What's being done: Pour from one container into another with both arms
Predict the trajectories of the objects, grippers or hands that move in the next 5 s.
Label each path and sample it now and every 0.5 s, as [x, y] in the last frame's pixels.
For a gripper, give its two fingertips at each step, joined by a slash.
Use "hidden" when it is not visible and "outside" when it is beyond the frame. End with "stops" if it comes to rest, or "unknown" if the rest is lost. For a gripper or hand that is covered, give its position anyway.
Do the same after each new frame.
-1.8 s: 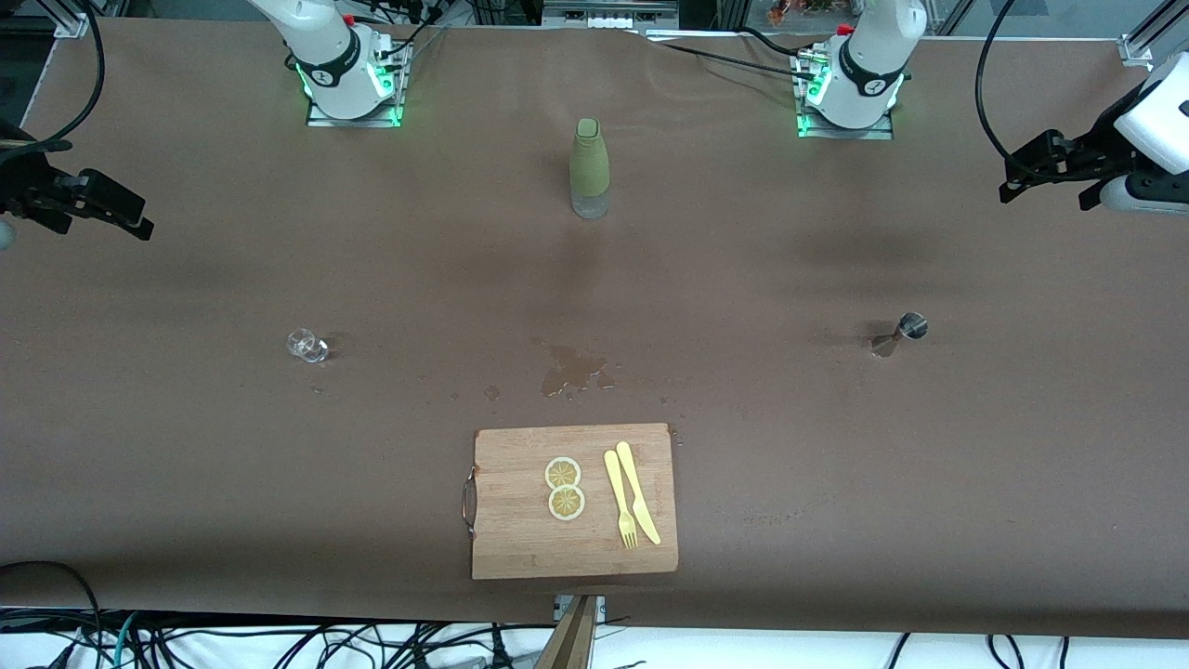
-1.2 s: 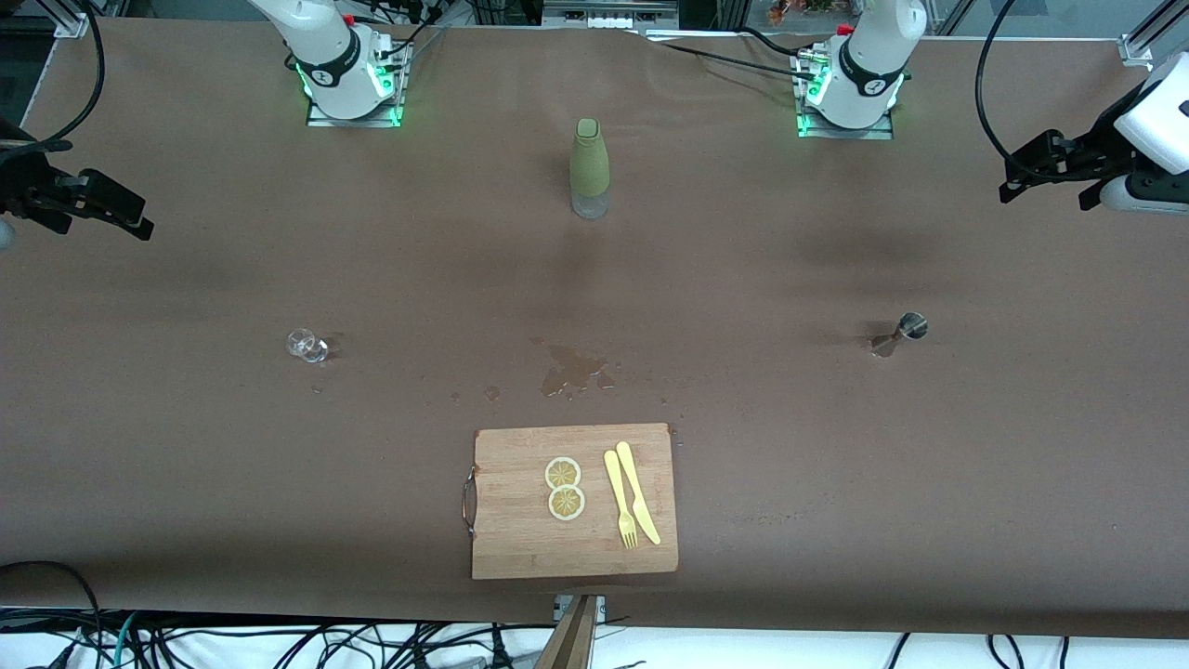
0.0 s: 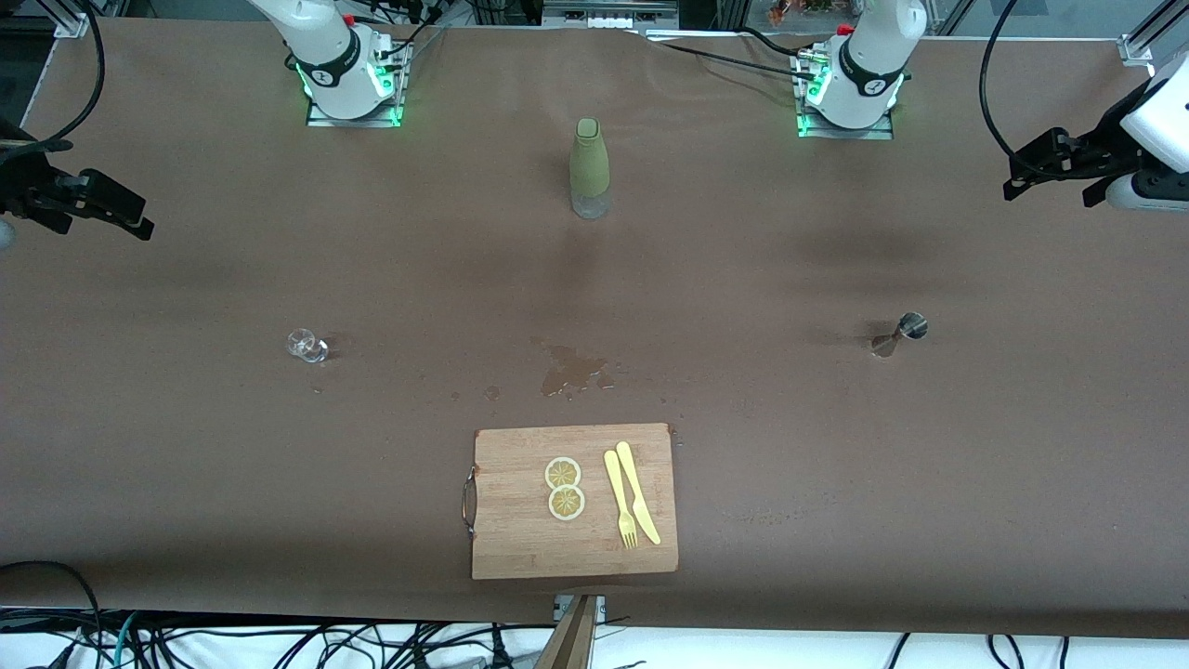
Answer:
robot's left gripper: [1008, 193]/[1081, 198] [1007, 191]/[1080, 197] [1003, 191]/[1076, 198] [1004, 190]/[1077, 196] [1004, 189]/[1077, 196] [1005, 184]/[1079, 190] [1007, 184]/[1081, 190] [1026, 205]/[1098, 220] [1050, 232]/[1107, 263] [1045, 266]/[1077, 311] [1012, 294]/[1029, 346]
robot's right gripper: [73, 228]/[147, 233] [74, 226]/[149, 232] [75, 225]/[150, 230] [76, 225]/[150, 230] [77, 225]/[152, 228] [100, 238]/[172, 220] [133, 267]/[182, 222] [159, 302]/[177, 245] [195, 314]/[197, 257] [228, 323]/[226, 269] [262, 344]/[263, 294]

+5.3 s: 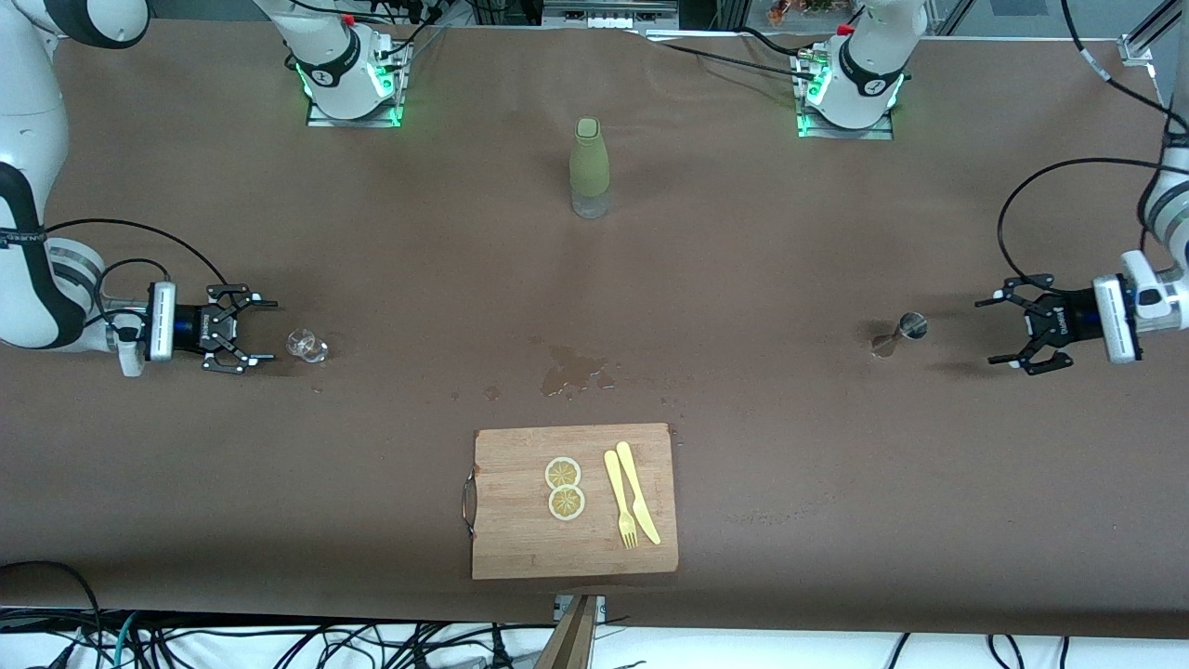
small clear glass: [308, 346] [308, 346] [308, 346] [308, 346] [308, 346] [309, 347] [312, 350] [321, 358] [340, 374] [372, 377] [415, 369]
metal jigger: [899, 334] [899, 334] [899, 334] [899, 334] [899, 334] [899, 334] [899, 336] [892, 342] [867, 349] [816, 355] [751, 359]
robot's left gripper: [974, 309]/[987, 361] [939, 319]/[951, 369] [916, 320]/[927, 368] [892, 319]/[901, 367] [880, 321]/[888, 369] [872, 326]/[878, 361] [871, 337]/[873, 351] [868, 346]/[869, 350] [840, 349]/[840, 354] [790, 360]/[791, 365] [722, 374]/[722, 378]
robot's right gripper: [277, 351]/[279, 303] [291, 358]/[292, 310] [308, 362]/[308, 315] [312, 363]/[312, 316] [316, 362]/[316, 321] [319, 361]/[319, 331] [326, 361]/[326, 336] [331, 364]/[331, 339] [358, 381]/[356, 355] [377, 391]/[375, 363] [415, 378]/[414, 350]

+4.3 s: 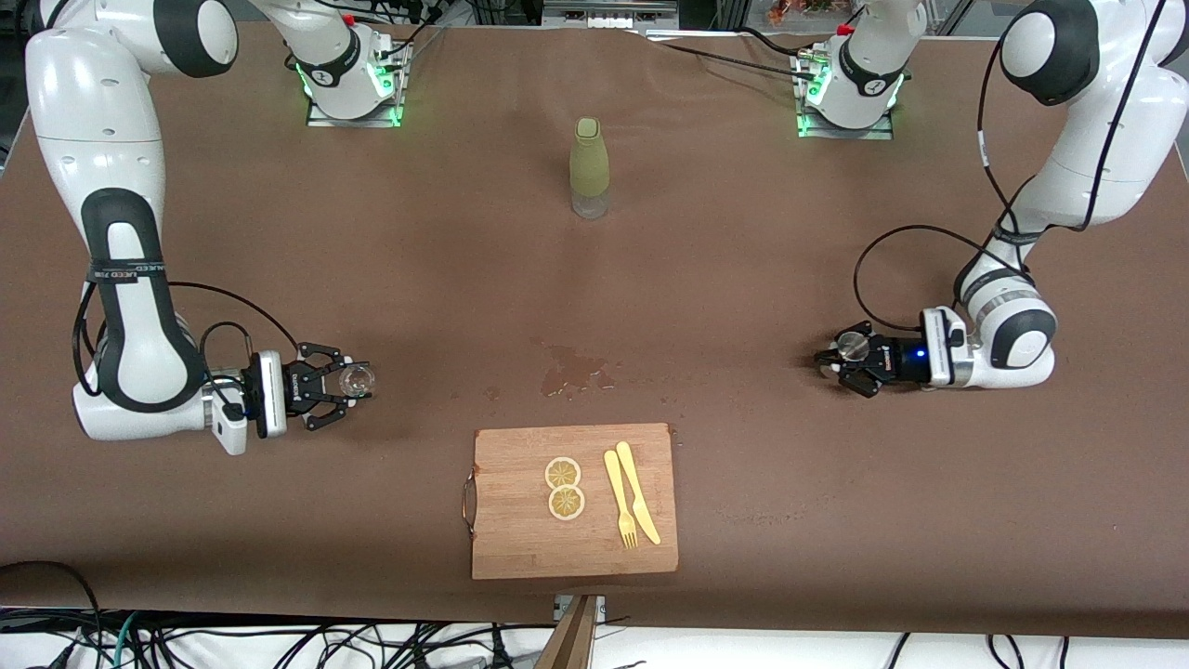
small clear glass: [355, 381] [397, 372] [440, 363] [480, 353] [513, 338] [547, 334] [572, 338] [587, 342] hidden hidden hidden
metal jigger: [843, 353] [778, 357] [713, 361] [657, 364] [630, 366] [610, 361] [598, 364] stops
robot's left gripper: [814, 357]/[814, 361] [752, 370]/[752, 374] [678, 373]/[678, 378] [631, 368]/[632, 373] [607, 374]/[607, 378] [591, 366]/[591, 371] [580, 369]/[580, 373] [576, 370]/[577, 374] stops
robot's right gripper: [370, 388]/[368, 361] [398, 385]/[396, 358] [441, 370]/[443, 341] [478, 360]/[484, 332] [501, 349]/[512, 322] [516, 353]/[529, 327] [526, 358]/[540, 332] [532, 354]/[545, 328] [537, 351]/[550, 325] [544, 348]/[557, 323] [548, 347]/[561, 323]

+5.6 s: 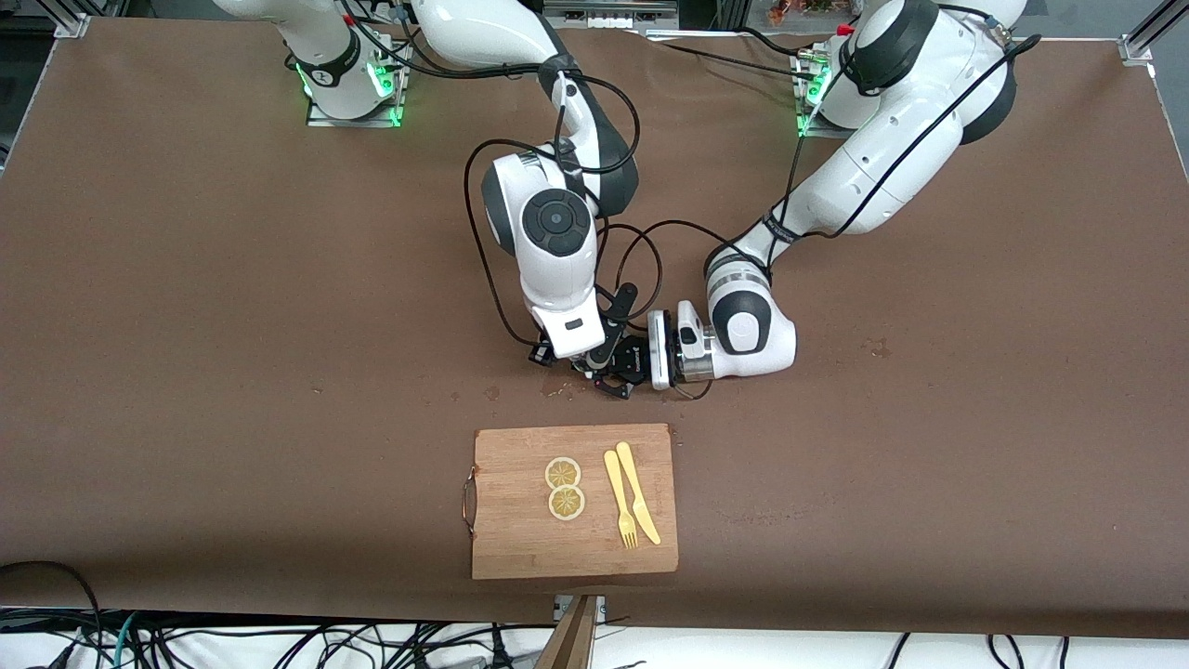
small clear glass: hidden hidden hidden hidden [501, 380] [433, 386] [385, 368] [336, 349] [304, 340] [302, 347] [301, 351]
metal jigger: [593, 364] [593, 364] [593, 364] [593, 365] [607, 381] [671, 407] [765, 397] [858, 386] [936, 367] [924, 357] [916, 350]
robot's left gripper: [569, 365]/[569, 369] [569, 365]/[569, 369] [569, 366]/[569, 370] [569, 367]/[569, 371] [584, 388]/[585, 393] [643, 424]/[644, 429] [733, 429]/[734, 434] [842, 408]/[843, 413] [905, 377]/[906, 382] [890, 357]/[891, 362] [885, 355]/[886, 359]
robot's right gripper: [550, 352]/[563, 328] [549, 354]/[561, 329] [547, 356]/[559, 331] [541, 364]/[554, 338] [494, 387]/[505, 359] [437, 392]/[443, 364] [387, 371]/[387, 343] [338, 349]/[336, 321] [318, 349]/[317, 324] [318, 360]/[317, 336] [311, 368]/[311, 333]

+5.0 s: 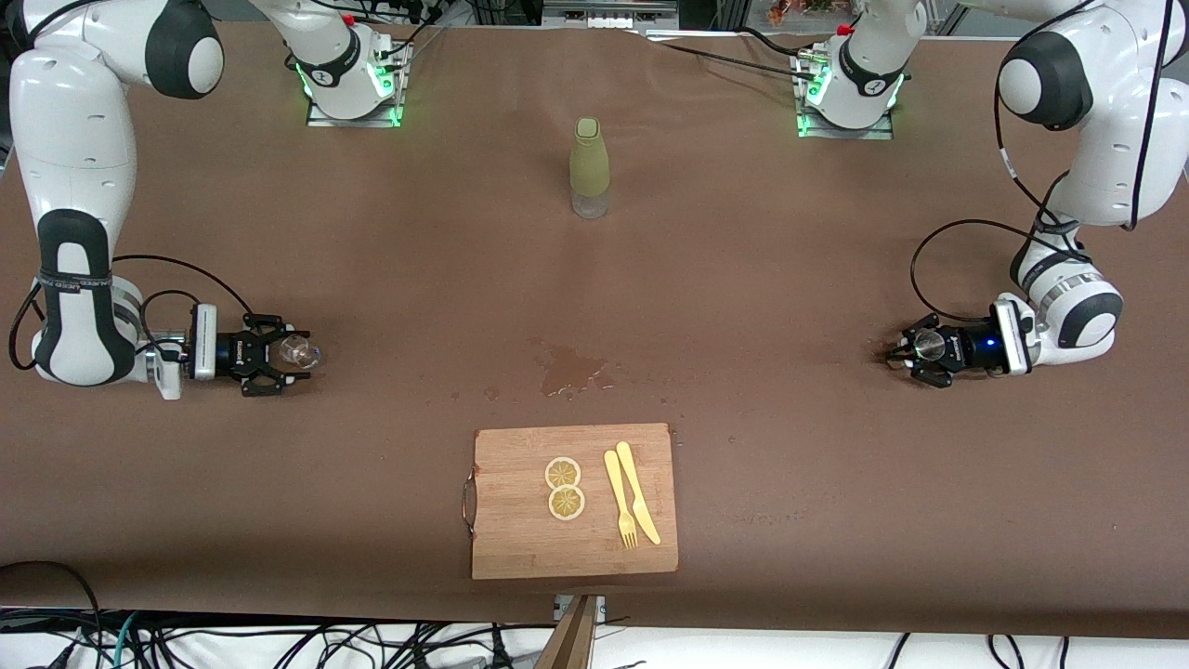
robot's left gripper: [885, 355]/[885, 359] [876, 348]/[877, 352] [876, 331]/[882, 368] [896, 314]/[900, 362] [956, 308]/[961, 360] [1021, 300]/[1031, 357] [1064, 277]/[1085, 334] [1036, 246]/[1078, 284] [969, 193]/[1030, 206] [1009, 178]/[1078, 184] [1020, 156]/[1093, 155]
robot's right gripper: [311, 369]/[310, 332] [274, 363]/[272, 318] [194, 349]/[195, 296] [160, 330]/[175, 273] [170, 314]/[208, 261] [200, 298]/[252, 256] [173, 247]/[241, 234] [74, 204]/[148, 207] [51, 198]/[126, 202] [56, 203]/[130, 207] [56, 207]/[131, 211]

